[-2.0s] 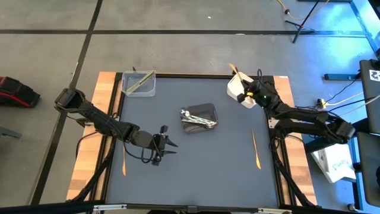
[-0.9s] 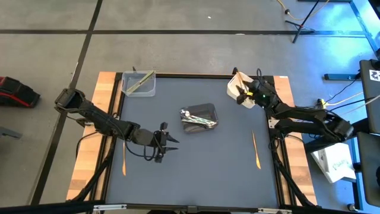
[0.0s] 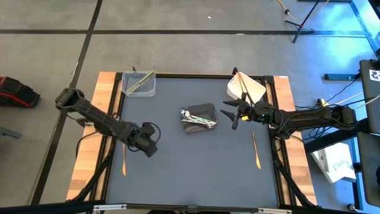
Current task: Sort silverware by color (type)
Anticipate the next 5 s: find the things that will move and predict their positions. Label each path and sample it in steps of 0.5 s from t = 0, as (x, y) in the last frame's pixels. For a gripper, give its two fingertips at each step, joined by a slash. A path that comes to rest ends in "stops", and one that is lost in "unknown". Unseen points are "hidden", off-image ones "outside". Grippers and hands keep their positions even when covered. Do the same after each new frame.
copper knife: (124, 156) (124, 156) (124, 157) (121, 159) (121, 160) (123, 160) (130, 157) (136, 154) hidden hidden hidden
robot's left gripper: (147, 139)/(151, 144) (127, 143)/(133, 147) (123, 144)/(129, 147) (126, 148)/(129, 151) (127, 149)/(130, 151) (128, 150)/(129, 150) (134, 151)/(135, 151) (148, 147)/(149, 148) (164, 139)/(164, 140) (180, 136)/(180, 137) (193, 138)/(193, 140)
robot's right gripper: (220, 110)/(223, 102) (221, 109)/(223, 102) (221, 109)/(223, 102) (221, 109)/(223, 102) (221, 110)/(223, 102) (220, 110)/(223, 103) (221, 110)/(223, 103) (219, 115)/(222, 104) (218, 120)/(219, 108) (207, 131)/(206, 118) (192, 144)/(190, 132)

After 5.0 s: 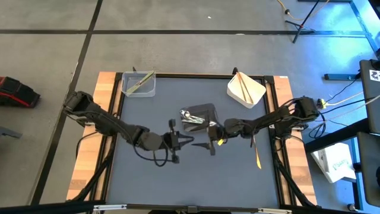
robot's left gripper: (193, 138)/(193, 140) (194, 137)/(194, 138) (186, 135)/(187, 141) (177, 141)/(177, 147) stops
robot's right gripper: (192, 144)/(190, 132) (189, 139)/(189, 136) (194, 131)/(194, 131) (228, 90)/(228, 89) (243, 79)/(244, 79) (245, 85)/(246, 84) (240, 95)/(246, 91) (246, 123)/(251, 119) (248, 137)/(253, 134) (251, 139)/(255, 137) (252, 138)/(253, 138)

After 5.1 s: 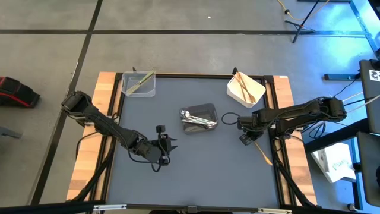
copper knife: (261, 150) (252, 133) (243, 117) (244, 90) stops
robot's left gripper: (177, 140)/(178, 146) (177, 140)/(178, 146) (177, 140)/(178, 146) (177, 140)/(178, 146) (177, 140)/(178, 145) (177, 140)/(178, 145) (172, 124)/(172, 129) (163, 115)/(163, 117) (156, 117)/(156, 117) (153, 118)/(153, 118) (154, 118)/(154, 118)
robot's right gripper: (252, 138)/(252, 138) (244, 131)/(244, 131) (233, 109)/(233, 109) (234, 80)/(234, 80) (238, 76)/(238, 75) (241, 80)/(242, 79) (229, 80)/(232, 76) (225, 99)/(226, 98) (237, 102)/(237, 102) (241, 107)/(241, 107) (240, 108)/(240, 108)

